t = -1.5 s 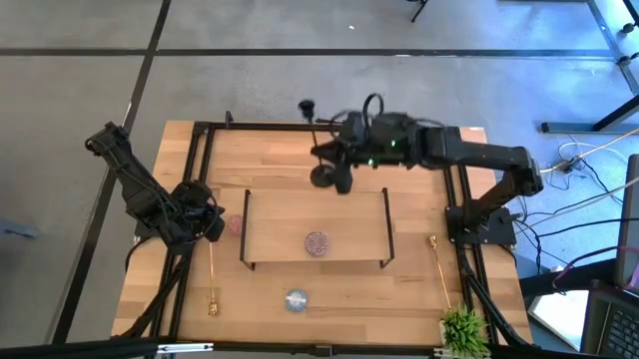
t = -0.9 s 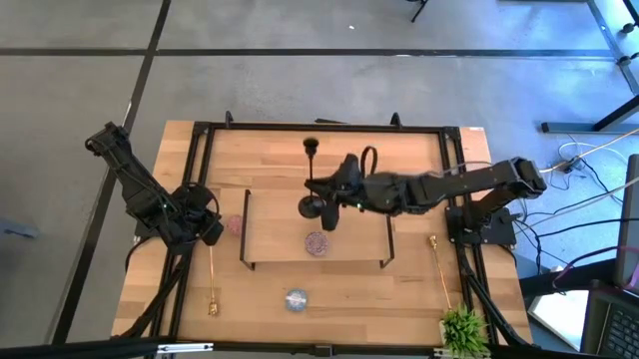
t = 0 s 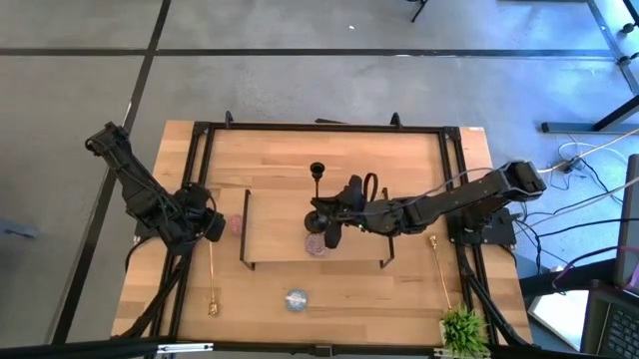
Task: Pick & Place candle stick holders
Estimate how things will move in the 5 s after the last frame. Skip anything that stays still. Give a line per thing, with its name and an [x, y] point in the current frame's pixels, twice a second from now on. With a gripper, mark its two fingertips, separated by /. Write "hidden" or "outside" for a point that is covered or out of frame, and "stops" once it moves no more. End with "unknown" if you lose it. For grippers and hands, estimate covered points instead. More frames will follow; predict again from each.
robot's right gripper: [312, 201]/[312, 200] [308, 201]/[309, 200] [308, 200]/[308, 199] [311, 196]/[312, 195] [311, 198]/[311, 198] [312, 196]/[312, 196] [311, 198]/[312, 197] [310, 200]/[312, 197] [308, 204]/[311, 199] [305, 204]/[314, 192] [302, 209]/[310, 194]

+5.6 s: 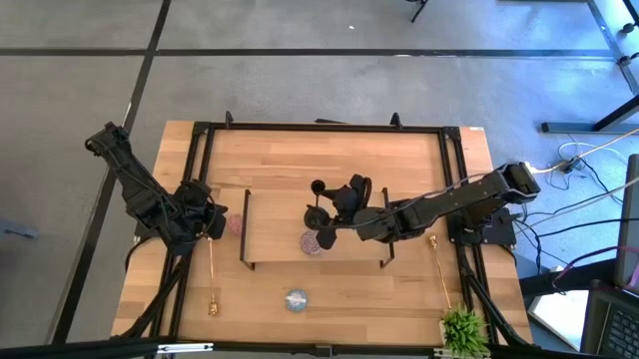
robot's left gripper: [227, 208]/[227, 208] [227, 208]/[227, 208] [248, 223]/[248, 223] [287, 234]/[287, 234] [303, 239]/[303, 239] [291, 248]/[291, 248] [296, 246]/[296, 246] [301, 243]/[301, 243] [301, 242]/[301, 242] [301, 242]/[301, 242] [291, 219]/[291, 219]
robot's right gripper: [308, 204]/[318, 191] [323, 209]/[332, 194] [357, 242]/[363, 227] [362, 255]/[366, 241] [366, 257]/[369, 241] [365, 249]/[369, 233] stops

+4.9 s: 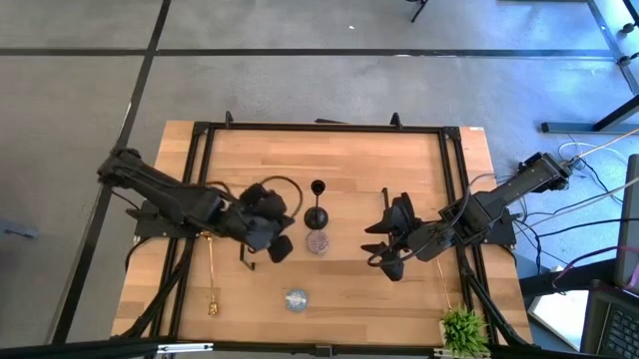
robot's left gripper: [294, 221]/[294, 221] [261, 222]/[261, 222] [232, 245]/[232, 245] [213, 254]/[213, 254] [199, 258]/[199, 258] [208, 272]/[208, 272] [208, 269]/[208, 269] [201, 266]/[206, 269] [207, 264]/[216, 267] stops

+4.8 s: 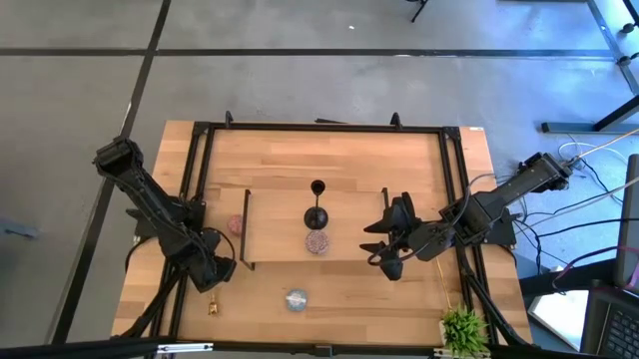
gold candlestick holder: [212, 272] [208, 266] [204, 261] [209, 242] [220, 215] [231, 191] [241, 177] [251, 163] [268, 163] [297, 185] [326, 206]
robot's left gripper: [207, 266]/[215, 269] [214, 274]/[215, 274] [209, 270]/[210, 270] [214, 234]/[214, 234] [235, 211]/[235, 211] [242, 189]/[242, 190] [231, 141]/[231, 142] [236, 117]/[237, 117] [282, 149]/[282, 150] [320, 196]/[319, 196] [335, 206]/[334, 206]
robot's right gripper: [360, 246]/[365, 231] [361, 248]/[365, 233] [361, 248]/[365, 232] [361, 249]/[365, 233] [361, 250]/[365, 234] [359, 255]/[362, 239] [353, 252]/[356, 239] [340, 230]/[343, 222] [339, 220]/[338, 220] [339, 222]/[336, 229] [338, 231]/[338, 240]

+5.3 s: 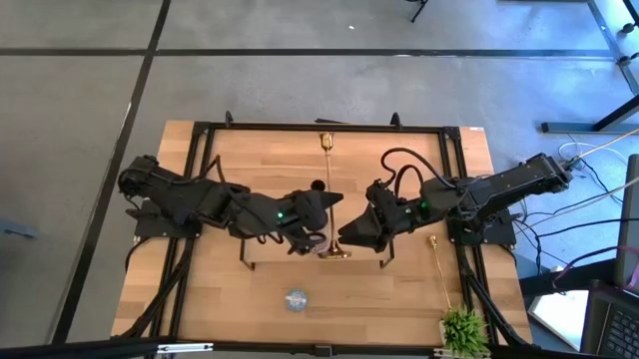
gold candlestick holder: [330, 198] [333, 200] [334, 200] [333, 206] [332, 207] [332, 209] [332, 210] [340, 198] [349, 187] [354, 185] [359, 171]
robot's left gripper: [341, 196]/[340, 196] [343, 200]/[343, 200] [345, 198]/[345, 198] [343, 204]/[343, 204] [343, 203]/[342, 203] [343, 198]/[342, 200] [333, 176]/[333, 186] [315, 171]/[318, 182] [308, 162]/[312, 178] [314, 156]/[317, 170] [314, 156]/[317, 170]
robot's right gripper: [338, 233]/[338, 241] [335, 225]/[335, 232] [322, 229]/[322, 234] [323, 224]/[323, 225] [324, 227]/[324, 227] [324, 229]/[324, 229] [324, 229]/[324, 229] [330, 214]/[329, 214] [339, 199]/[339, 199] [343, 198]/[343, 197] [357, 178]/[358, 177]

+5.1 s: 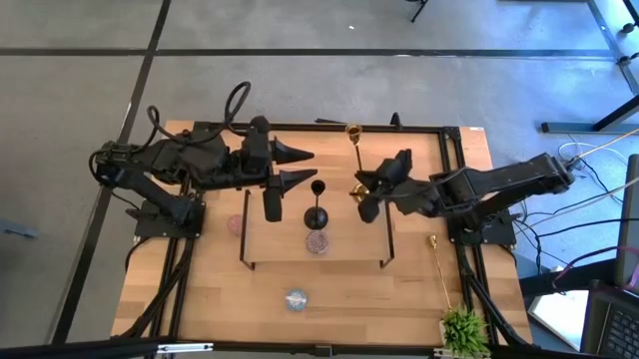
gold candlestick holder: [359, 168] [364, 150] [368, 133] [367, 147] [365, 168] [356, 178] [345, 185] [341, 188] [338, 187] stops
robot's left gripper: [314, 156]/[317, 170] [313, 160]/[316, 173] [310, 150]/[315, 162] [308, 144]/[314, 154] [308, 140]/[315, 150] [318, 146]/[327, 155] [304, 135]/[315, 142] stops
robot's right gripper: [356, 173]/[357, 172] [356, 150]/[357, 149] [359, 138]/[360, 137] [363, 164]/[363, 163] [360, 178]/[360, 177] [351, 188]/[351, 187] [337, 198]/[336, 197] [335, 197]/[334, 196] [333, 195]/[332, 194] [331, 199]/[331, 198] [332, 201]/[331, 198]

